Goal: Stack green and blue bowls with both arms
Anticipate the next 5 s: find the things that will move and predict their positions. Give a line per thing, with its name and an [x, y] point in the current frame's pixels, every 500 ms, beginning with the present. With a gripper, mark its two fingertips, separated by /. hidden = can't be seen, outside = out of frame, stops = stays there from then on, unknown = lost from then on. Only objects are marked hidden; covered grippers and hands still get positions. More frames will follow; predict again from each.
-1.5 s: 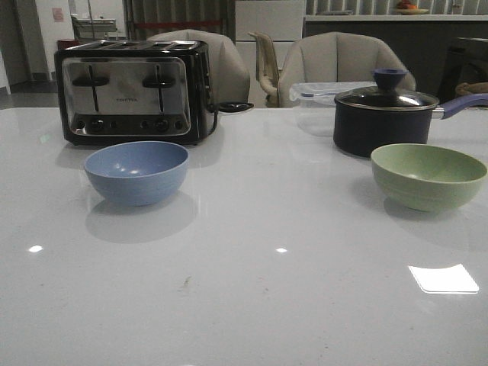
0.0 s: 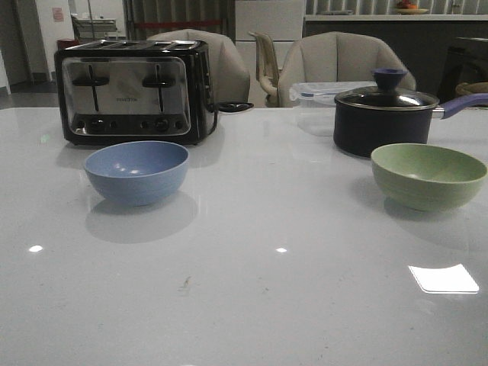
green bowl: [429, 177] [429, 177] [429, 177] [427, 177] [392, 150] [310, 152] [240, 219] stops
robot's left gripper: outside outside outside outside outside outside outside outside outside outside/[3, 95] outside/[31, 87]
robot's right gripper: outside outside [479, 153]/outside [459, 182]/outside [455, 159]/[470, 161] [313, 141]/[326, 140] [273, 211]/[286, 208] [259, 162]/[291, 158] [351, 64]/[391, 60] [459, 101]/outside [460, 102]/outside

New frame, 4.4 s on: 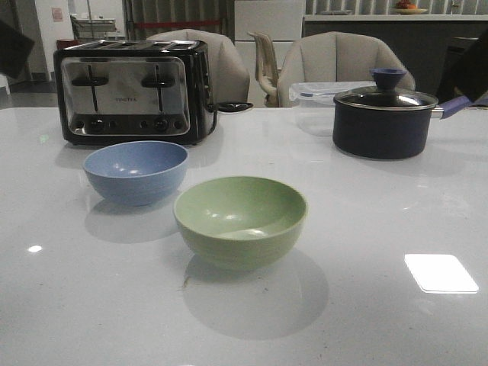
blue bowl: [136, 173] [136, 173] [136, 173] [136, 173] [134, 163] [135, 111] [188, 83] [227, 167] [239, 197] stops
robot's left gripper: outside outside/[18, 77] [46, 130]/[96, 134] [81, 172]/[124, 177] [98, 175]/[108, 176] [84, 85]/[93, 86] [155, 72]/[164, 73] [196, 153]/[204, 156] [192, 167]/[223, 175] [115, 65]/[152, 69] outside

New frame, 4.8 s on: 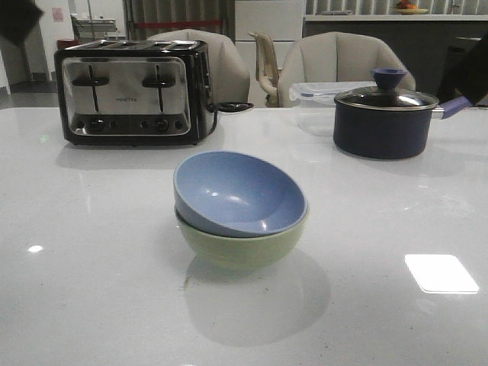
robot's left gripper: outside/[7, 61] outside outside outside outside outside outside outside stops
robot's right gripper: [460, 102]/outside [486, 81]/outside outside outside outside outside outside outside outside outside outside

